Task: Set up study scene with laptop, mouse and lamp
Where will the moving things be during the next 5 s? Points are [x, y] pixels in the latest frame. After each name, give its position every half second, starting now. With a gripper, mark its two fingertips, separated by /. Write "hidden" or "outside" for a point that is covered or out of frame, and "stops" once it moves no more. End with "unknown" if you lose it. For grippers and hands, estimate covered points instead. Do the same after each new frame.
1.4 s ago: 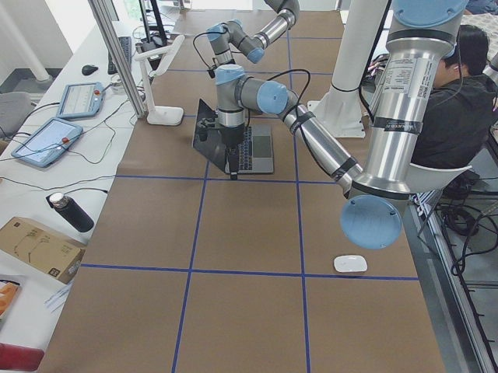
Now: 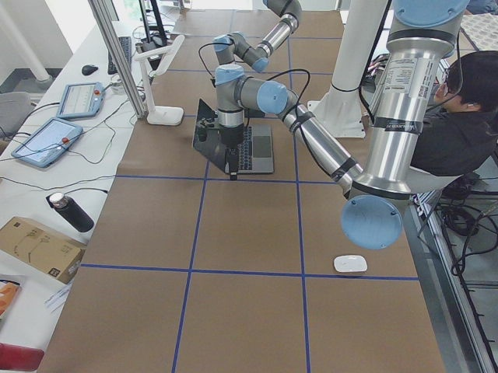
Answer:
robot's left gripper: [233, 180]/[233, 165] [233, 180]/[233, 166] [233, 180]/[232, 166] [232, 180]/[232, 166] [232, 180]/[231, 166] [232, 183]/[232, 168] [242, 192]/[244, 176] [260, 211]/[262, 191] [278, 241]/[277, 218] [296, 267]/[291, 242] [307, 270]/[302, 245]
robot's right gripper: [241, 108]/[241, 108] [239, 106]/[239, 106] [239, 106]/[239, 106] [237, 105]/[236, 101] [231, 101]/[231, 95] [226, 90]/[226, 85] [226, 69]/[229, 64] [227, 52]/[229, 47] [232, 41]/[232, 35] [237, 37]/[236, 31] [239, 36]/[239, 30]

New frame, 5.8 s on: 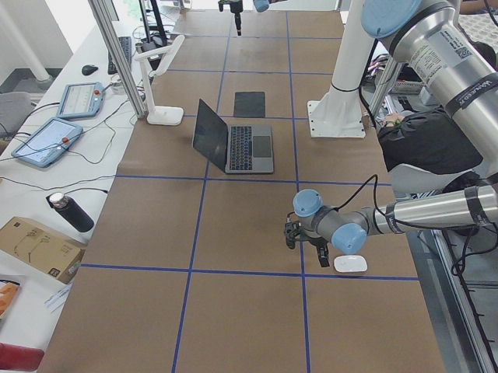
robot's left gripper: [325, 263]/[322, 240] [335, 265]/[332, 243] [340, 268]/[337, 245] [343, 270]/[340, 247] [344, 271]/[342, 249] [344, 274]/[342, 252] [345, 273]/[344, 251] [348, 272]/[347, 254] [351, 267]/[349, 253] [349, 255]/[346, 242] [335, 223]/[332, 211]

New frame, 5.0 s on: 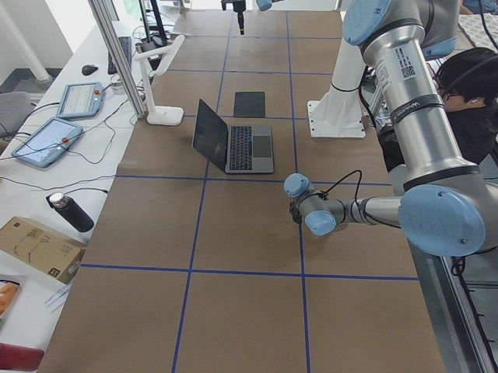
robot's left gripper: [335, 224]/[332, 211] [333, 199]/[328, 188] [325, 175]/[321, 164] [301, 148]/[297, 138] [282, 127]/[278, 117] [267, 112]/[263, 102] [255, 104]/[251, 96] [251, 103]/[248, 94] [251, 100]/[248, 92] stops

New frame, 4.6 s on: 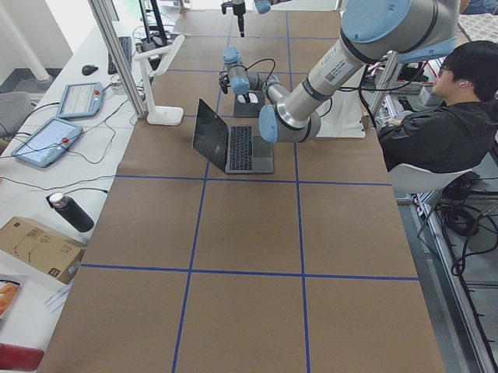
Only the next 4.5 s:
robot's left gripper: [248, 102]/[246, 94] [249, 104]/[245, 91] [250, 99]/[246, 87] [253, 102]/[247, 88] [245, 116]/[241, 101] [237, 166]/[238, 148] [228, 229]/[234, 208] [219, 283]/[229, 256] [218, 281]/[225, 253] [219, 280]/[225, 252]
robot's right gripper: [243, 38]/[243, 31] [243, 38]/[243, 31] [243, 38]/[243, 31] [241, 34]/[241, 28] [240, 31]/[240, 24] [241, 28]/[242, 21] [244, 24]/[246, 17] [250, 16]/[252, 11] [256, 12]/[258, 7] [259, 9]/[262, 3]

